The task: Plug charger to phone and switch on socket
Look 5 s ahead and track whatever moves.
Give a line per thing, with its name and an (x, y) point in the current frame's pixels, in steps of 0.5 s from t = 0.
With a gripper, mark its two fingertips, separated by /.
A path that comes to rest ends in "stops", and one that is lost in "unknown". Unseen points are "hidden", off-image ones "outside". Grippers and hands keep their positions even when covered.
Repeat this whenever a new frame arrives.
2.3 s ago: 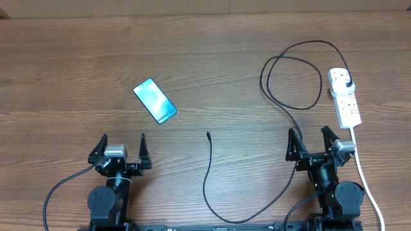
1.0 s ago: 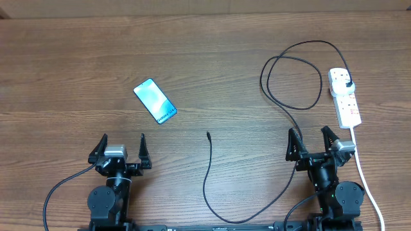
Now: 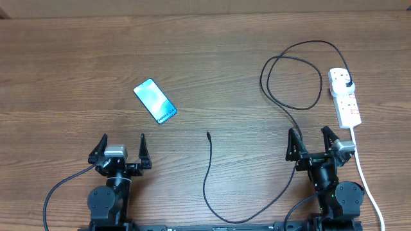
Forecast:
robot's left gripper: (108, 136)/(142, 135) (108, 136)/(142, 135) (107, 136)/(143, 135) (108, 136)/(142, 135) (108, 136)/(142, 135) (108, 136)/(142, 135) (108, 136)/(143, 136) (108, 136)/(143, 136) (105, 136)/(141, 136) (103, 118)/(139, 116) (122, 95)/(154, 95)

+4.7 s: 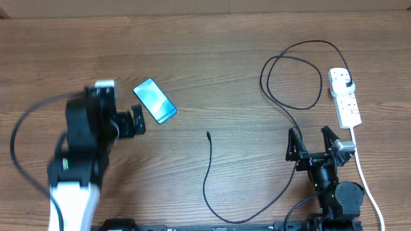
robot's left gripper: (104, 110)/(140, 107) (130, 99)/(160, 98) (120, 107)/(150, 94) (118, 105)/(148, 91) (118, 105)/(148, 90) stops

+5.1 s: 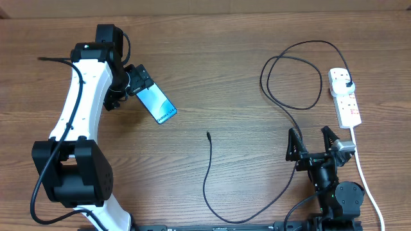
robot's left gripper: (120, 104)/(147, 87) (120, 104)/(147, 87) (120, 104)/(147, 87) (120, 105)/(147, 88) (125, 107)/(149, 87) (145, 109)/(167, 88) (144, 114)/(166, 94) (141, 112)/(163, 93) (141, 108)/(163, 88) stops

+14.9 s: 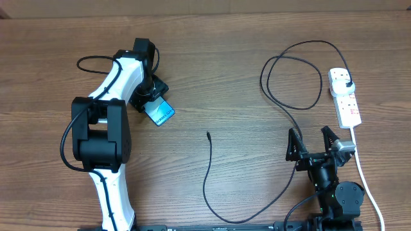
blue-screen smartphone: (153, 103) (153, 103) (153, 103) (155, 94) (157, 94) (178, 85) (198, 81) (200, 80) stops
robot's left gripper: (144, 110)/(159, 96) (144, 109)/(159, 96) (145, 108)/(160, 95) (146, 99)/(161, 86) (150, 99)/(165, 85) (175, 90)/(188, 73) (195, 87)/(203, 65) (199, 86)/(205, 63) stops

